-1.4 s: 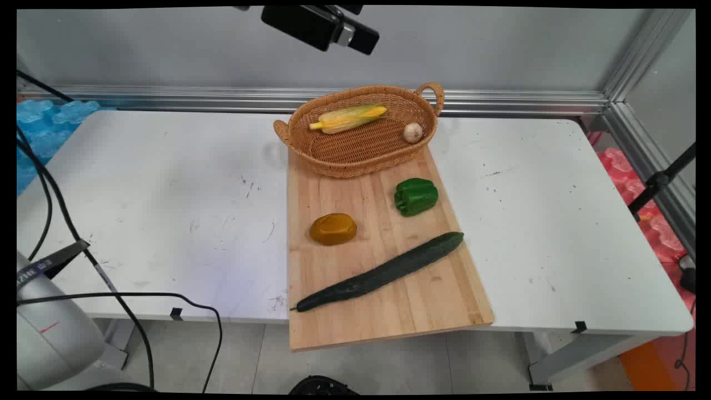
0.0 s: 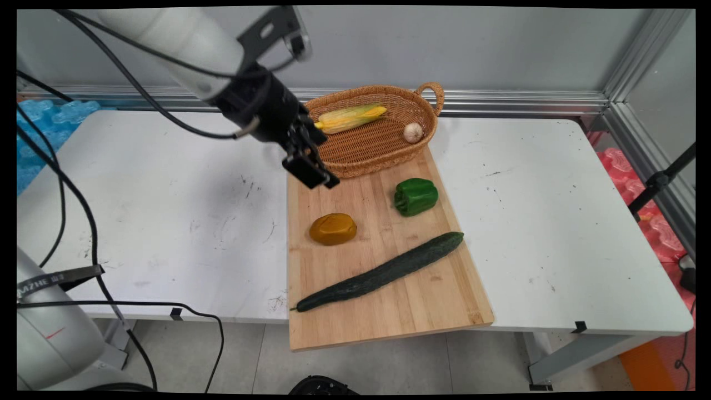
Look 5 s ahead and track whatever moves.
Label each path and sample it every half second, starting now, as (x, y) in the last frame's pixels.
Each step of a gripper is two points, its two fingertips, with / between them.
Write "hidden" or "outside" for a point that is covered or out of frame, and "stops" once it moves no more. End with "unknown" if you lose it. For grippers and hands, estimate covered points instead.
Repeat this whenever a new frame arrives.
yellow-brown potato: (333, 229) (333, 229) (333, 229) (333, 229) (332, 225) (333, 197) (339, 141) (348, 100) (372, 92) (377, 107) (381, 121)
robot gripper: (332, 183)/(322, 140) (331, 206)/(322, 165) (330, 229)/(322, 190) (329, 249)/(322, 214) (326, 241)/(322, 216) (329, 212)/(323, 188) (337, 156)/(331, 133) (350, 112)/(342, 92) (375, 103)/(367, 84) (380, 117)/(372, 99) (385, 131)/(378, 114)

